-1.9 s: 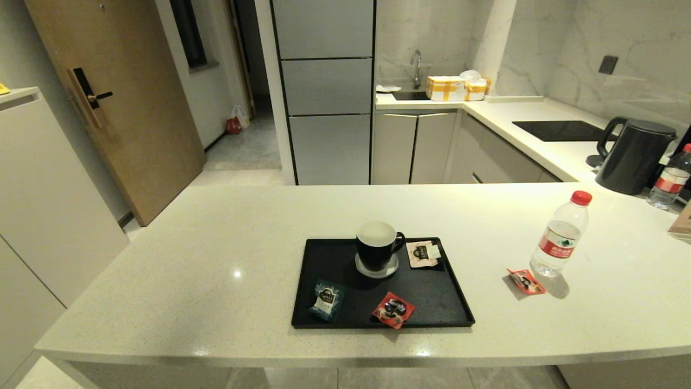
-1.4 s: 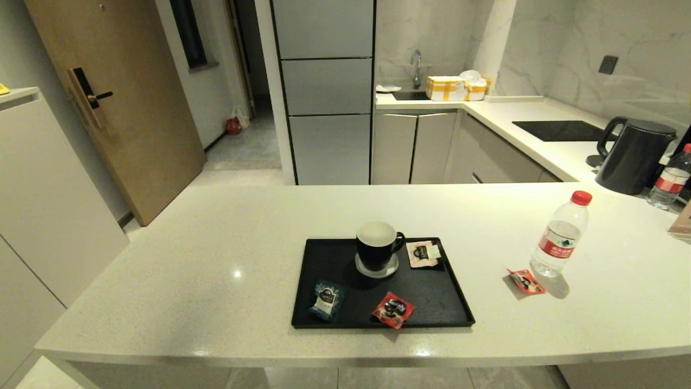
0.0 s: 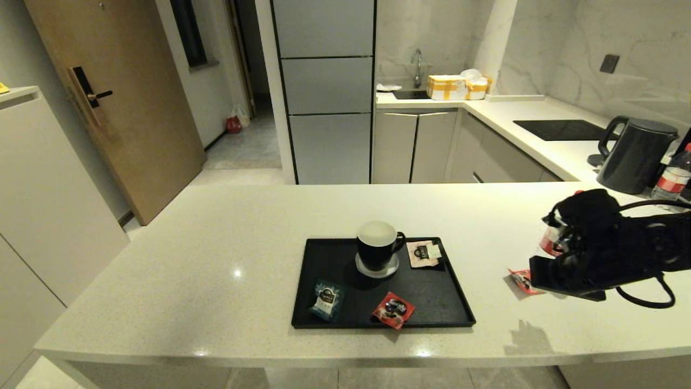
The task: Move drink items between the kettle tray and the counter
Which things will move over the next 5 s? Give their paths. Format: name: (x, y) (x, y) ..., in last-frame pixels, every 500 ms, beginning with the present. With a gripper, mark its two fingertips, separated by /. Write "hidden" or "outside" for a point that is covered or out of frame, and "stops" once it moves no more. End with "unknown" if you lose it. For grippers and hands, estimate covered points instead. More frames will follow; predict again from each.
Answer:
red coffee sachet: (526, 282) (526, 282) (526, 282) (526, 281) (525, 279) (494, 271) (466, 293) (454, 303) hidden (455, 307) (455, 307)
robot's right gripper: (532, 288)/(536, 289) (505, 282)/(538, 288) (495, 277)/(537, 286) (502, 280)/(531, 287) (518, 284)/(519, 285) (492, 275)/(494, 275) (466, 312)/(467, 312) (449, 321)/(450, 320) (441, 318)/(444, 318) (430, 315)/(459, 314) (432, 300)/(473, 300)

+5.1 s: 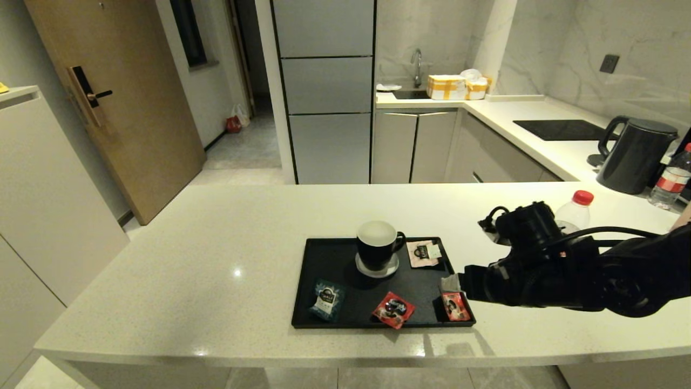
water bottle with red cap: (559, 237) (559, 237) (559, 237) (560, 237) (561, 236) (565, 235) (558, 231) (493, 221) (430, 229) (412, 242) (414, 243)
robot's right gripper: (442, 290)/(484, 293) (508, 273)/(533, 281) (543, 257)/(549, 258) (530, 248)/(565, 257) (530, 240)/(575, 253) (544, 237)/(581, 247) (543, 236)/(569, 242) (462, 225)/(488, 226) (407, 233)/(431, 232) (395, 245)/(418, 244) (400, 246)/(422, 245)

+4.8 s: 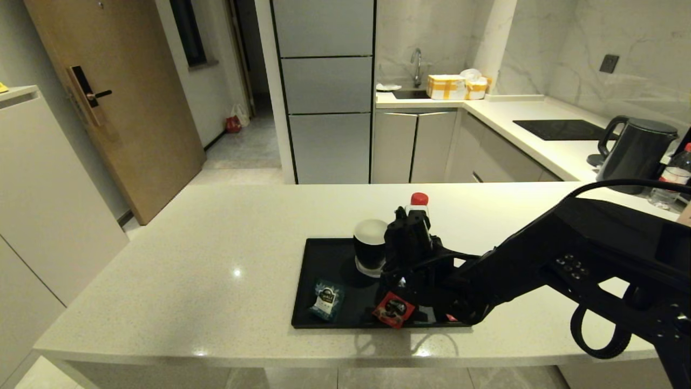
robot's right gripper: (397, 247)/(419, 246) (404, 242)/(427, 241) (409, 250)/(431, 250) (409, 253)/(432, 252) (409, 253)/(434, 252) (403, 253)/(441, 252) (405, 256)/(451, 254) (415, 253)/(465, 251) (437, 247)/(493, 245) (517, 238)/(535, 239) outside

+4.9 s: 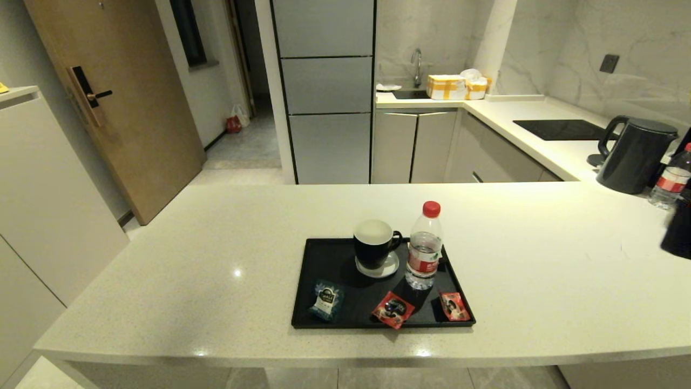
robot's left gripper: outside outside outside outside outside outside outside (64, 309)/(67, 310) (265, 255)/(267, 255) (283, 296)/(309, 290) (296, 302)/(331, 297)
robot's right gripper: (661, 222)/(663, 223) outside outside outside outside stops

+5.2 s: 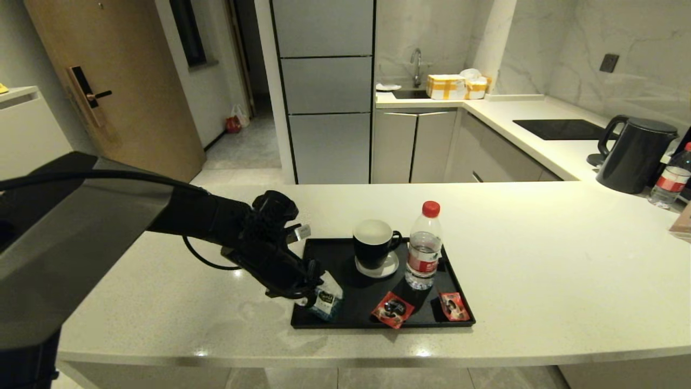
teal tea packet: (326, 300) (326, 300) (326, 300) (332, 300) (329, 285) (284, 281) (246, 279) (248, 296) stops
robot's left gripper: (302, 302)/(339, 297) (301, 302)/(341, 300) (308, 302)/(339, 300) (323, 302)/(324, 302) (317, 286)/(319, 286) (264, 260)/(266, 259) (230, 284)/(232, 283) (218, 296)/(247, 288) (232, 283)/(271, 271) (259, 298)/(304, 291) (285, 310)/(332, 312)

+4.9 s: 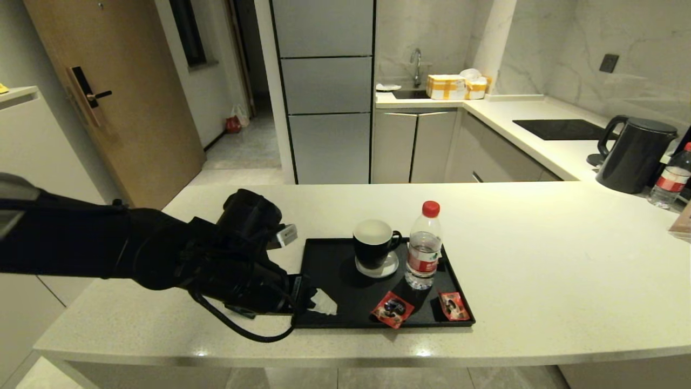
robot's left gripper: (284, 309)/(331, 311) (310, 313)/(338, 317) (337, 311)/(339, 311) (362, 296)/(371, 297) (373, 299)/(406, 304) (358, 303)/(399, 309) (358, 316)/(402, 325) (364, 320)/(411, 333) (378, 325)/(397, 330) (377, 325)/(394, 330) (372, 313)/(387, 317)

